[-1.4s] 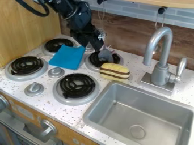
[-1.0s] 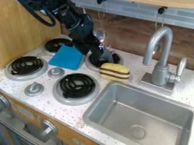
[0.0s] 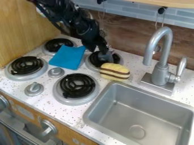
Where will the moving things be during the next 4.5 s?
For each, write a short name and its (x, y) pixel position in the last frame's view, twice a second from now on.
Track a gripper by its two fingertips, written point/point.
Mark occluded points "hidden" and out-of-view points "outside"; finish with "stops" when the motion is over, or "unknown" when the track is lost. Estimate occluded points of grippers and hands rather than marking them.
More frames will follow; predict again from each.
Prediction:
gray plush mouse: (106, 55) (106, 56) (105, 56) (99, 46) (84, 33) (65, 65) (61, 84) (63, 83) (64, 81) (64, 81)
black robot gripper: (92, 51)/(105, 54) (95, 58)/(105, 58) (98, 61)/(102, 60) (91, 49)/(95, 49) (75, 39)/(79, 38) (56, 70)/(59, 69) (50, 89)/(55, 88) (57, 86)/(62, 88) (61, 81)/(69, 85) (61, 81)/(69, 85)

